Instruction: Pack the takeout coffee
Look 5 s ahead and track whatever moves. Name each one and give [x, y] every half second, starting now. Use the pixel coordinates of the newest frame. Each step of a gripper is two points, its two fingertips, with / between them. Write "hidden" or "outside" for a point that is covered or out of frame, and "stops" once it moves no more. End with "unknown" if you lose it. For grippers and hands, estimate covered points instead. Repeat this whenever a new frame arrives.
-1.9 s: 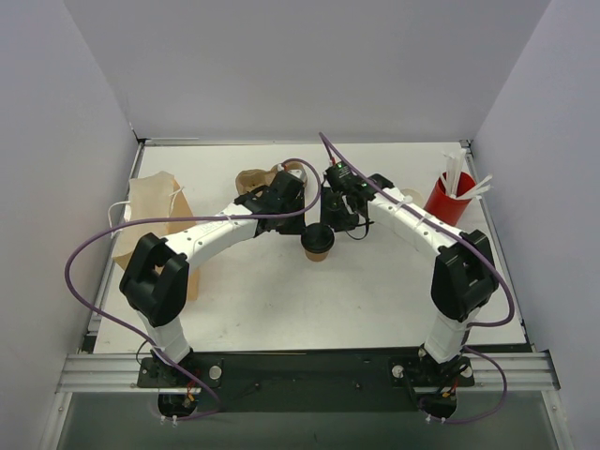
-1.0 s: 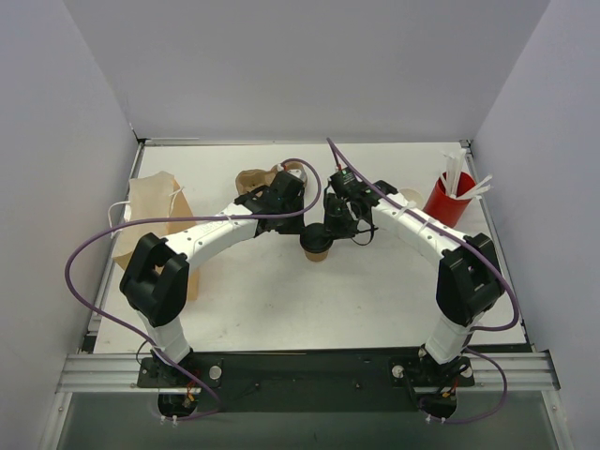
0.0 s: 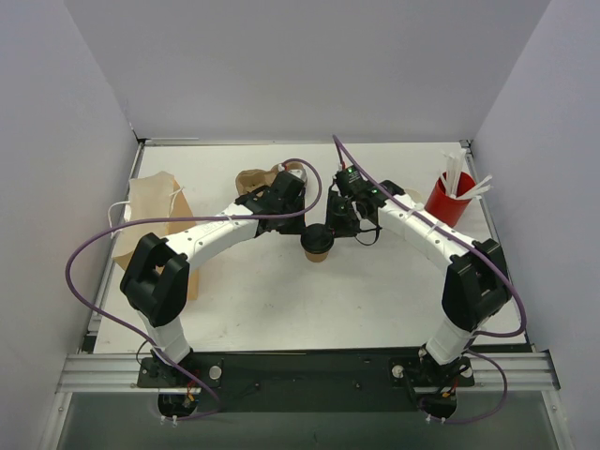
robot's right gripper: [324, 234]/[331, 235] [326, 238]/[330, 239] [326, 238]/[329, 239] [325, 237]/[328, 238] [325, 235]/[330, 236] [325, 219]/[332, 220] [322, 223]/[328, 222] [322, 224]/[327, 224] [321, 225]/[325, 225] [323, 231]/[326, 232] [322, 239]/[329, 240]

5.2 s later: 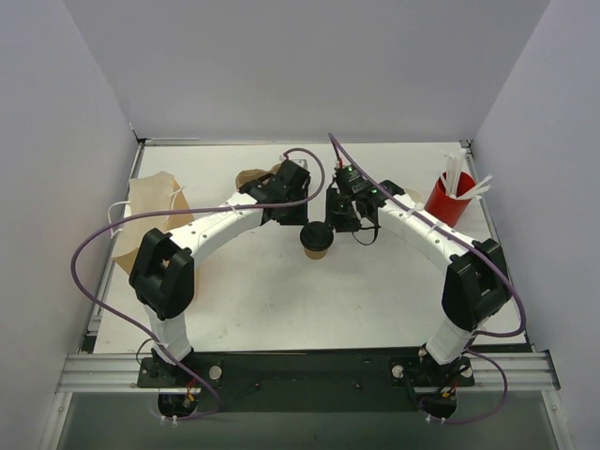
robot's left gripper: [297, 222]/[306, 222] [295, 228]/[304, 228] [300, 233]/[308, 232] [301, 232]/[308, 232] [302, 232]/[308, 232] [300, 230]/[308, 229] [292, 221]/[306, 220] [247, 214]/[262, 211] [247, 221]/[262, 218] stops
robot's right gripper: [325, 229]/[333, 230] [322, 227]/[328, 227] [323, 228]/[328, 228] [324, 231]/[328, 231] [325, 230]/[327, 231] [324, 230]/[328, 230] [319, 220]/[331, 221] [303, 232]/[327, 230] stops

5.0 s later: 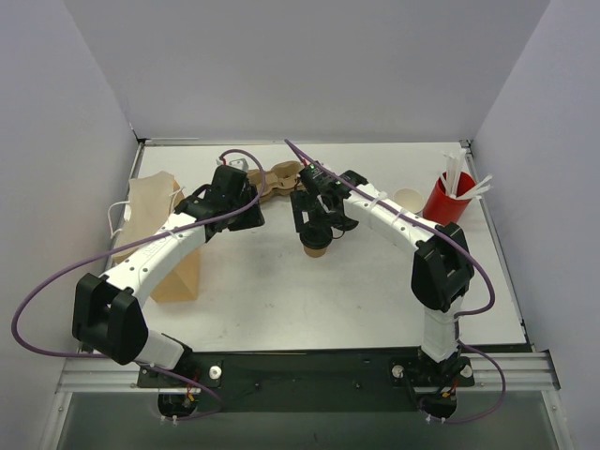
brown coffee cup with black lid: [315, 238] [315, 238] [315, 238] [316, 239] [317, 240] [331, 244] [377, 256] [412, 267] stops
robot's left gripper: [249, 223]/[263, 220] [249, 223]/[263, 221] [249, 223]/[264, 221] [249, 225]/[264, 222] [250, 225]/[264, 222] [250, 227]/[265, 224] [254, 226]/[268, 224] [256, 227]/[270, 225] [257, 220]/[273, 218] [251, 189]/[268, 187] [221, 172]/[239, 168]
robot's right gripper: [302, 231]/[330, 226] [302, 231]/[328, 226] [300, 233]/[326, 228] [301, 234]/[326, 229] [302, 234]/[325, 230] [316, 238]/[338, 235] [374, 252]/[397, 256] [400, 256]/[427, 267] [401, 245]/[433, 257] [322, 180]/[352, 182] [272, 171]/[297, 168]

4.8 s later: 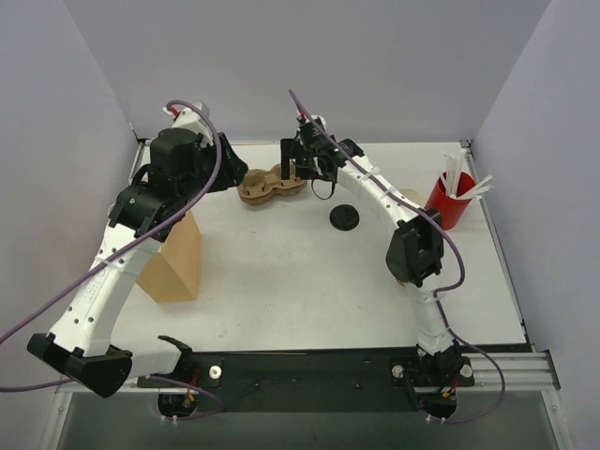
brown pulp cup carrier: [272, 182] [271, 183] [273, 184] [275, 185] [277, 186] [282, 186] [285, 185] stops
stack of pulp cup carriers: [272, 185] [271, 186] [273, 187] [275, 187] [277, 188] [282, 188] [285, 188] stops
robot's left gripper: [228, 170]/[246, 166] [215, 174]/[234, 170] [213, 177]/[232, 173] [213, 177]/[232, 173] [210, 179]/[229, 174] [215, 181]/[234, 177] [256, 182]/[269, 180] [248, 178]/[259, 175] [249, 181]/[259, 178] [245, 186]/[255, 182] [249, 186]/[255, 184]
robot's right gripper: [283, 174]/[310, 173] [261, 177]/[284, 172] [256, 185]/[272, 180] [268, 188]/[279, 185] [272, 186]/[284, 183] [275, 170]/[291, 167] [303, 170]/[316, 170] [309, 167]/[319, 167] stops

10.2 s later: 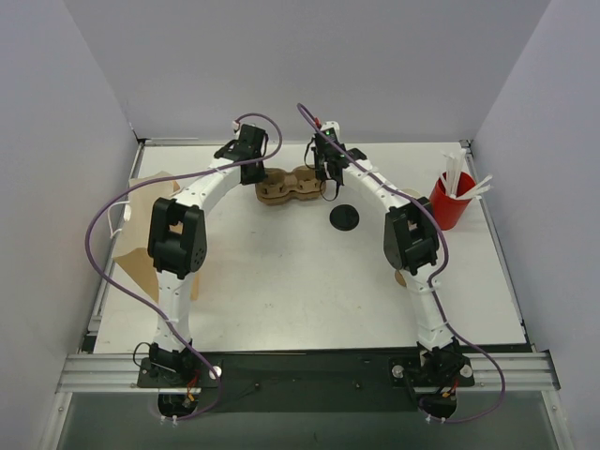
brown pulp cup carrier: [291, 184] [292, 175] [300, 213] [307, 250] [311, 274] [311, 274] [310, 274] [308, 272] [308, 261] [316, 243] [326, 222]
brown paper bag: [159, 238] [159, 238] [159, 238] [159, 238] [159, 238] [159, 238] [159, 238] [159, 238] [160, 237] [171, 226] [191, 206]
robot's left gripper: [256, 180]/[257, 180] [258, 175]/[259, 174] [270, 206]/[271, 206] [263, 256]/[282, 254] [230, 200]/[251, 195] [219, 193]/[241, 188] [163, 184]/[187, 175] [108, 212]/[132, 201] [114, 217]/[135, 210] [132, 204]/[132, 204] [203, 184]/[203, 184]
robot's right gripper: [321, 172]/[321, 172] [325, 162]/[325, 162] [344, 194]/[344, 194] [342, 228]/[363, 230] [308, 264]/[329, 266] [303, 272]/[322, 273] [301, 277]/[315, 277] [302, 274]/[312, 273] [302, 265]/[312, 264] [306, 251]/[316, 251] [322, 204]/[332, 203]

